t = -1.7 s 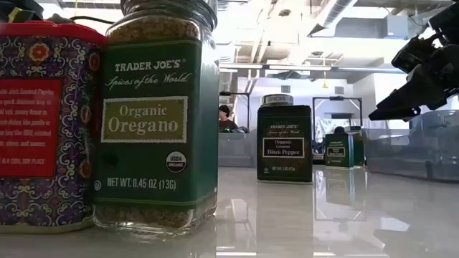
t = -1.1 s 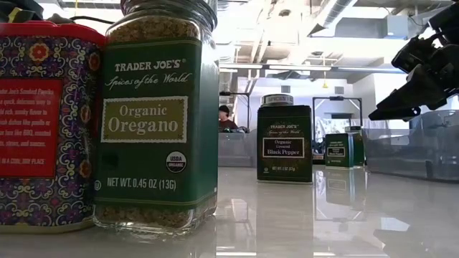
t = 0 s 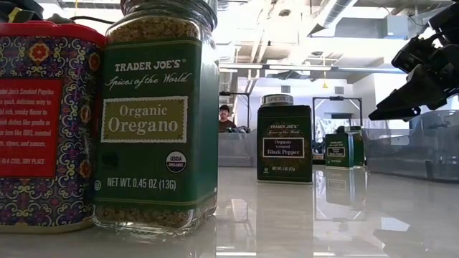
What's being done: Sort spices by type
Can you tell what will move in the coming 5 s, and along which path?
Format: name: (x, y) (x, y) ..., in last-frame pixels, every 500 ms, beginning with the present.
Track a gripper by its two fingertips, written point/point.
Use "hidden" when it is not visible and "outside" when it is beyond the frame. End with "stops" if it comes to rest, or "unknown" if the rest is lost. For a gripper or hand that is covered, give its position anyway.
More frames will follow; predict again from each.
robot's right gripper: (376, 111)/(368, 120) (376, 111)/(368, 120) (376, 111)/(368, 120) (376, 111)/(368, 120) (376, 111)/(368, 120) (376, 111)/(368, 120) (371, 103)/(364, 113) (367, 96)/(362, 109) (362, 97)/(359, 114) (363, 79)/(356, 99) (354, 60)/(342, 72)

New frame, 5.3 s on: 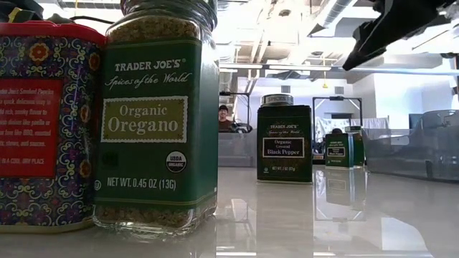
green black pepper tin: (285, 144) (285, 144) (285, 144) (284, 144) (284, 144) (284, 144) (284, 144) (285, 144) (275, 95) (255, 33) (249, 51)
robot's right gripper: (361, 56)/(344, 70) (369, 100)/(353, 106) (319, 130)/(317, 134) (294, 111)/(295, 123) (290, 107)/(291, 120) (288, 122)/(286, 131) (271, 116)/(273, 125) (271, 119)/(272, 123) (261, 64)/(262, 74) (248, 5)/(249, 14) (244, 44)/(245, 48)

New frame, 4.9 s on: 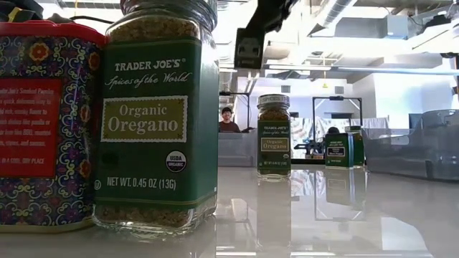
green black pepper tin: (249, 49) (248, 61) (247, 64) (248, 65) (246, 80) (240, 98) (233, 127) (237, 136) (236, 141) (235, 146) (235, 147)
robot's right gripper: (244, 36)/(245, 40) (244, 48)/(245, 52) (244, 51)/(244, 54) (244, 52)/(244, 55) (245, 71)/(245, 74) (236, 92)/(235, 94) (228, 120)/(228, 121) (230, 125)/(230, 126) (229, 131)/(229, 133) (230, 135)/(230, 136) (230, 136)/(230, 137)

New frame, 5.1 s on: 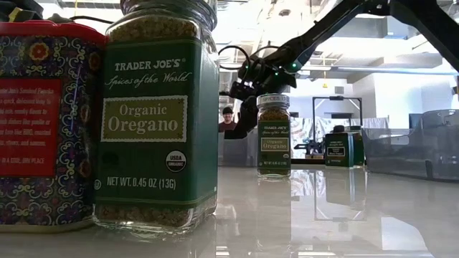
robot's left gripper: (123, 75)/(109, 58) (123, 75)/(109, 58) (123, 75)/(109, 58) (123, 75)/(109, 58) (123, 75)/(109, 58) (123, 75)/(109, 58) (124, 76)/(112, 59) (124, 77)/(112, 59) (124, 76)/(114, 57) (129, 71)/(126, 56) (135, 79)/(135, 63)
robot's right gripper: (230, 136)/(230, 137) (230, 136)/(230, 137) (228, 130)/(228, 132) (229, 100)/(231, 107) (242, 88)/(248, 94) (265, 68)/(273, 73) (309, 67)/(320, 73) (339, 61)/(351, 67) (332, 93)/(344, 98) (339, 102)/(349, 108) (357, 91)/(362, 97)

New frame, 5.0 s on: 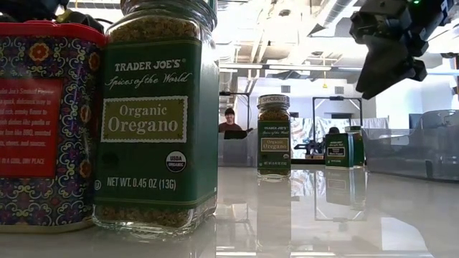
robot's left gripper: (135, 79)/(135, 63) (136, 78)/(136, 61) (135, 80)/(138, 57) (135, 66)/(146, 47) (134, 70)/(145, 62) (159, 76)/(149, 82) (149, 101)/(128, 107) (146, 119)/(127, 122) (153, 124)/(133, 128) (153, 130)/(132, 134) (152, 133)/(134, 136)
robot's right gripper: (357, 91)/(362, 97) (355, 86)/(360, 93) (355, 86)/(360, 93) (355, 86)/(360, 93) (355, 86)/(360, 93) (355, 86)/(360, 93) (355, 86)/(360, 93) (355, 86)/(360, 93) (352, 83)/(357, 91) stops

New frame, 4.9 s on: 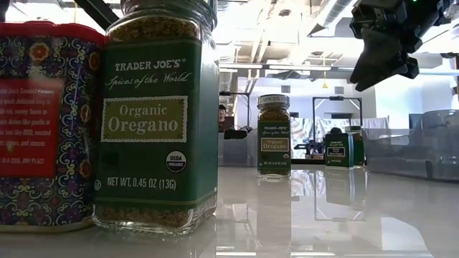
robot's left gripper: (153, 133)/(134, 136) (147, 133)/(133, 135) (146, 109)/(132, 113) (125, 67)/(114, 67) (118, 43)/(115, 37) (73, 32)/(59, 19) outside outside outside outside outside

